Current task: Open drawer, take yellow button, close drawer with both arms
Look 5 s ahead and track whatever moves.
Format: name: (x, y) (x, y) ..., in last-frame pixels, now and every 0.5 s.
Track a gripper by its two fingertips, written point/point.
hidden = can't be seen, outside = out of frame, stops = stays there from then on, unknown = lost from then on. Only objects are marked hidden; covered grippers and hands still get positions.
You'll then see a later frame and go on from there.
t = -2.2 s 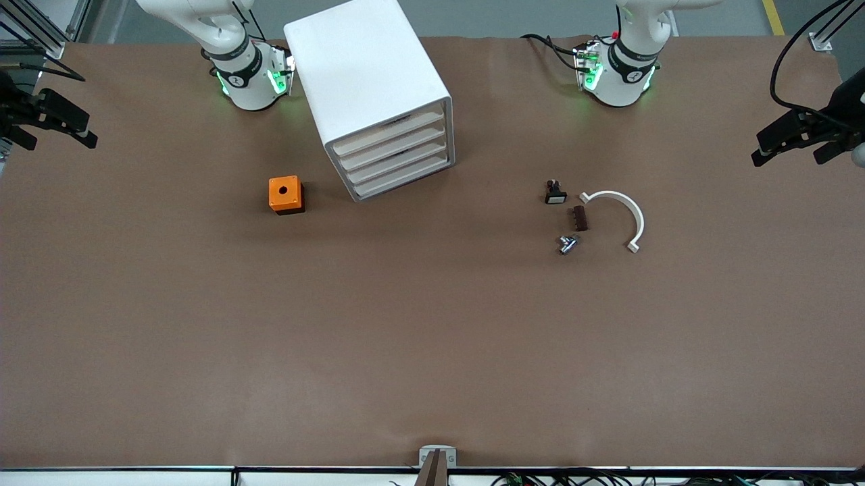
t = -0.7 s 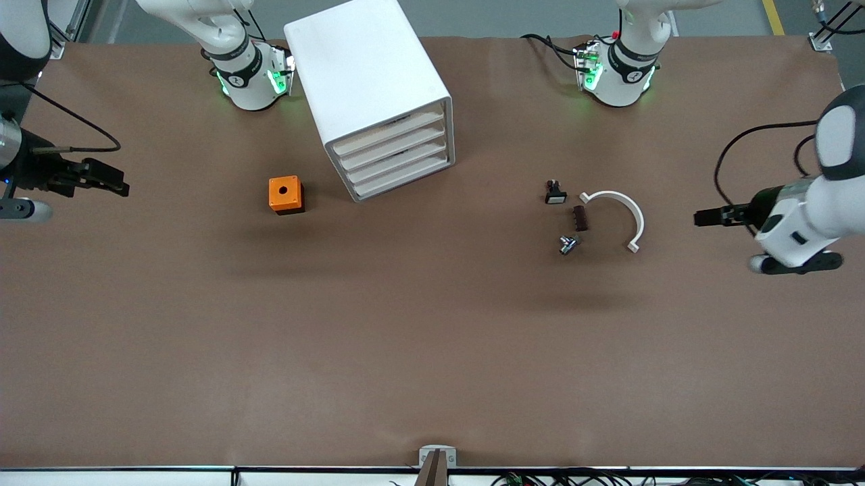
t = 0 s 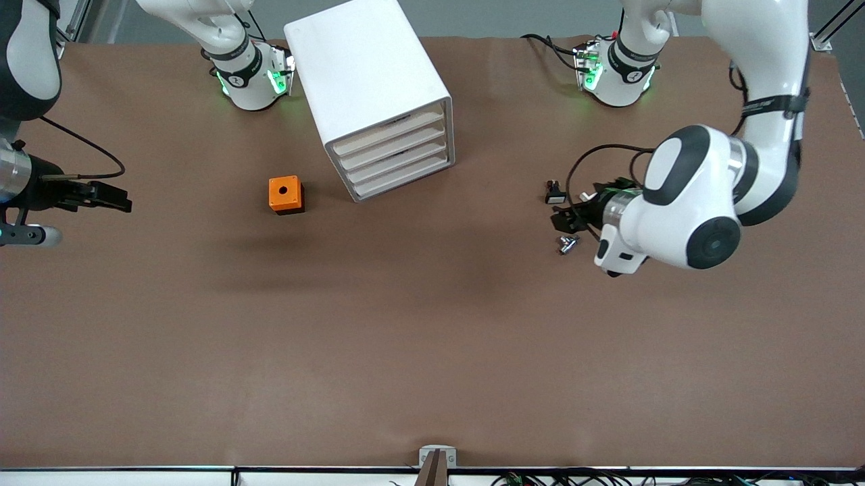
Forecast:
white cabinet drawer: (374, 103) (374, 103) (374, 103) (374, 103) (374, 103) (374, 103) (374, 103) (378, 111) (389, 133) (399, 152) (402, 157)
yellow push button with dark body: hidden hidden hidden hidden hidden hidden hidden (396, 127) (408, 146) (419, 167) (421, 172)
robot's left gripper: (556, 210)/(593, 188) (489, 193)/(508, 156) (467, 182)/(473, 148) (443, 157)/(446, 135) (424, 143)/(426, 127) (419, 125)/(419, 112) (417, 110)/(417, 106) (420, 113)/(419, 111) (434, 144)/(434, 141) (448, 169)/(448, 164) (451, 186)/(451, 165)
robot's right gripper: (78, 206)/(128, 207) (81, 205)/(130, 210) (109, 197)/(155, 212) (121, 195)/(166, 212) (139, 192)/(182, 212) (157, 189)/(199, 211) (202, 185)/(240, 212) (267, 179)/(299, 210) (333, 169)/(360, 201) (371, 163)/(395, 195) (381, 157)/(404, 190)

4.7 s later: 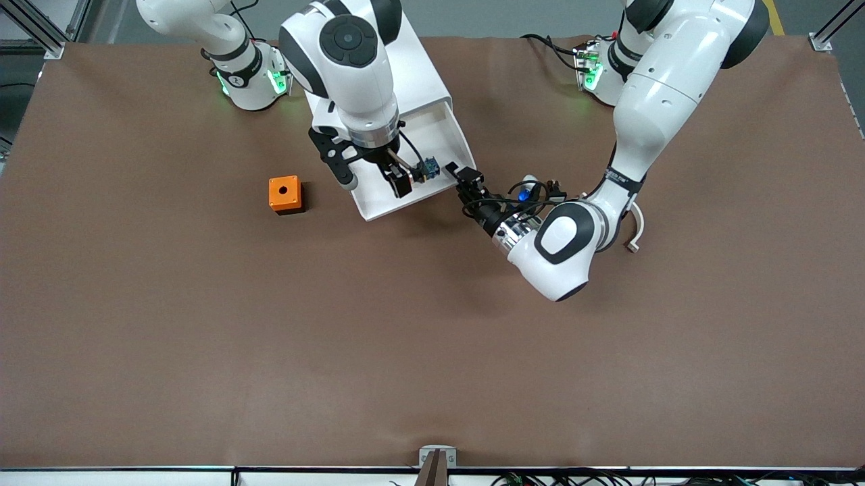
white cabinet drawer: (401, 157) (402, 158) (403, 159) (403, 159) (403, 159) (403, 159) (403, 159) (403, 159) (403, 159) (403, 159) (393, 140)
yellow push button with dark body: (422, 171) (421, 172) (419, 173) (419, 173) (420, 174) (420, 174) (416, 175) (412, 177) (332, 218) (217, 266) (184, 295)
robot's left gripper: (448, 172)/(448, 165) (452, 194)/(456, 166) (451, 215)/(472, 178) (466, 242)/(493, 210) (454, 254)/(485, 228) (454, 252)/(488, 231) (453, 248)/(489, 230) (454, 246)/(489, 228) (449, 239)/(485, 222) (424, 213)/(460, 199) (407, 194)/(442, 178)
robot's right gripper: (376, 161)/(399, 193) (383, 157)/(405, 190) (389, 152)/(412, 185) (403, 144)/(426, 176) (411, 162)/(431, 193) (410, 162)/(429, 192) (416, 162)/(429, 182) (415, 165)/(426, 177) (334, 206)/(349, 218) (215, 255)/(233, 262) (161, 293)/(179, 296)

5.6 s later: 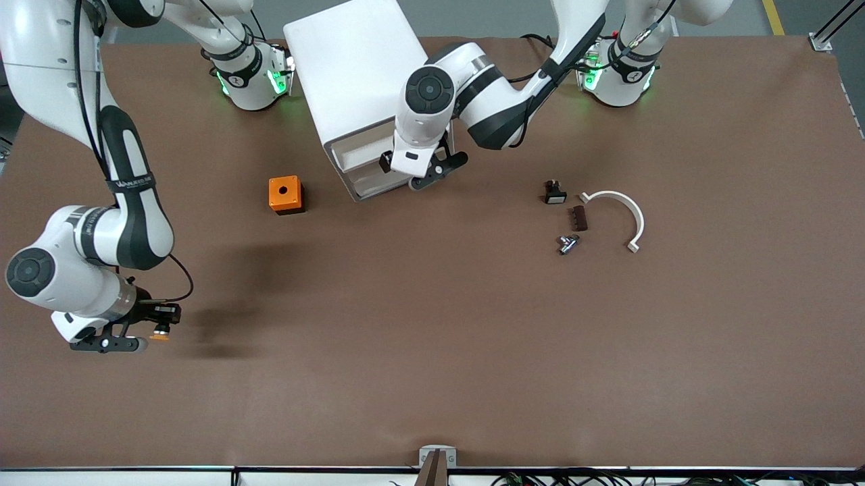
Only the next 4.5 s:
yellow push button with dark body: (162, 324) (177, 323) (192, 323) (199, 323) stops
robot's left gripper: (393, 166)/(426, 147) (388, 156)/(418, 135) (387, 155)/(416, 133) (396, 176)/(425, 152) (469, 215)/(504, 189) (562, 201)/(604, 180) (634, 195)/(680, 182) (692, 162)/(740, 157) (708, 142)/(755, 139) (730, 178)/(782, 175)
robot's right gripper: (159, 319)/(175, 320) (183, 322)/(199, 321) (191, 320)/(207, 320) (192, 318)/(208, 318) (175, 319)/(212, 319) (123, 278)/(166, 277) (68, 232)/(117, 232) (37, 216)/(91, 219) (25, 199)/(81, 200) (34, 169)/(90, 168)

